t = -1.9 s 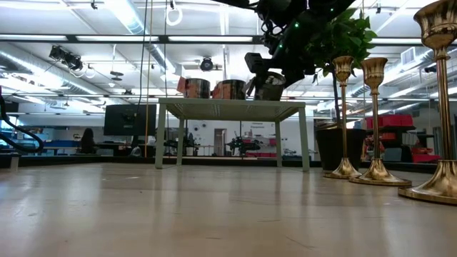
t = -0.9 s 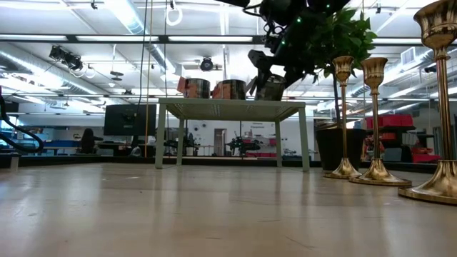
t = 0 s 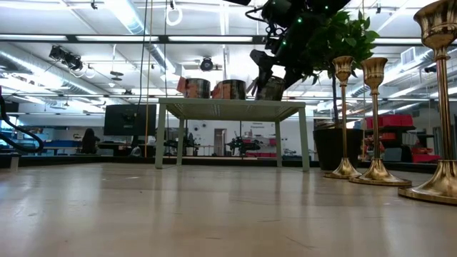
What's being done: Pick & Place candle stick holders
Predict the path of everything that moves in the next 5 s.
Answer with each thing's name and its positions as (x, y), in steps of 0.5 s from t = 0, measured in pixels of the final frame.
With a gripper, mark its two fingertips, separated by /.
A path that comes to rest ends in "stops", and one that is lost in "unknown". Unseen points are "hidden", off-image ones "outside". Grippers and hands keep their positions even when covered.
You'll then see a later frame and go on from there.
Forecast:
robot's right gripper: (258, 85)/(277, 88) (256, 84)/(277, 87) (255, 83)/(276, 87) (254, 81)/(275, 86) (250, 86)/(272, 89) (251, 87)/(273, 90) (250, 86)/(272, 89) (249, 84)/(272, 87) (254, 71)/(277, 75) (246, 60)/(268, 66) (271, 49)/(287, 59)

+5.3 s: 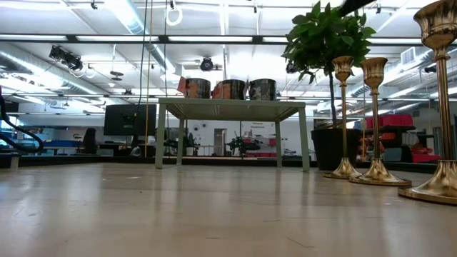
brass candlestick holder: (376, 122) (376, 122) (376, 122) (376, 122) (376, 122) (376, 122) (376, 122) (371, 97) (362, 60) (346, 23) (318, 0)
robot's right gripper: outside/(331, 14) outside/(399, 27) outside/(443, 77) (450, 88)/(435, 103) (411, 104)/(410, 113) (374, 93)/(375, 102) (359, 94)/(362, 99) (359, 94)/(359, 94) (356, 83)/(356, 84) outside outside

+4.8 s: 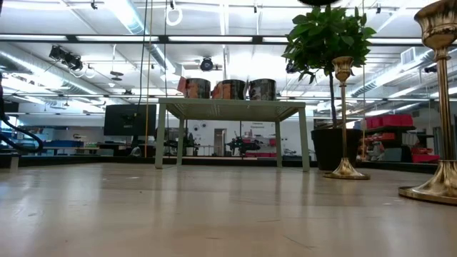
brass candlestick holder: (318, 0) hidden hidden hidden hidden (239, 2) (208, 20) (192, 44) (194, 65) (193, 70) (191, 70)
robot's left gripper: outside outside outside outside outside outside (217, 15)/(217, 15) (202, 53)/(202, 53) (203, 73)/(203, 73) (202, 77)/(202, 77) (201, 80)/(202, 79)

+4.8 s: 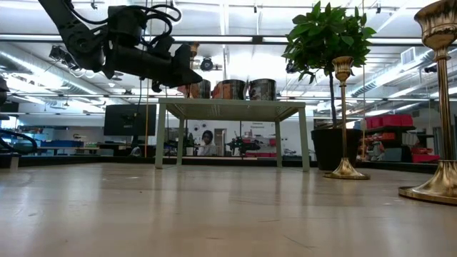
tall brass candlestick holder: (345, 118) (345, 118) (345, 118) (345, 118) (345, 118) (345, 118) (345, 118) (345, 118) (334, 104) (302, 56) (274, 56)
robot's left gripper: (201, 79)/(202, 78) (201, 80)/(203, 78) (197, 82)/(207, 75) (199, 77)/(209, 69) (171, 68)/(184, 64) (165, 50)/(173, 38) (166, 44)/(171, 29) stops
robot's right gripper: outside outside outside outside outside/(372, 2) (374, 78)/(377, 84) (341, 97)/(346, 102) (330, 104)/(333, 106) (325, 95)/(325, 95) (292, 38)/(292, 38) (267, 17)/(267, 18)

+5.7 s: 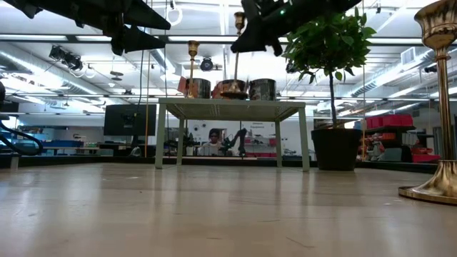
robot's right gripper: (232, 44)/(232, 45) (230, 57)/(230, 57) (228, 58)/(228, 58) (227, 56)/(229, 58) (225, 55)/(230, 59) (223, 55)/(234, 62) (241, 39)/(253, 45) outside/(327, 3) outside outside/(442, 58) outside/(426, 101)

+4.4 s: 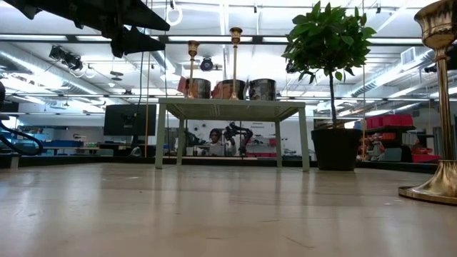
brass candlestick holder: (444, 104) (444, 104) (446, 103) (437, 104) (354, 68) (302, 55) (286, 52) (274, 68) (273, 72) stops
robot's right gripper: outside/(445, 52) outside/(432, 94) (451, 79)/(416, 109) (423, 97)/(422, 98) (338, 67)/(338, 67) (289, 52)/(289, 52) (276, 49)/(277, 49) (265, 71)/(265, 72) (265, 77)/(265, 77) (263, 76)/(266, 78) (261, 75)/(270, 80)

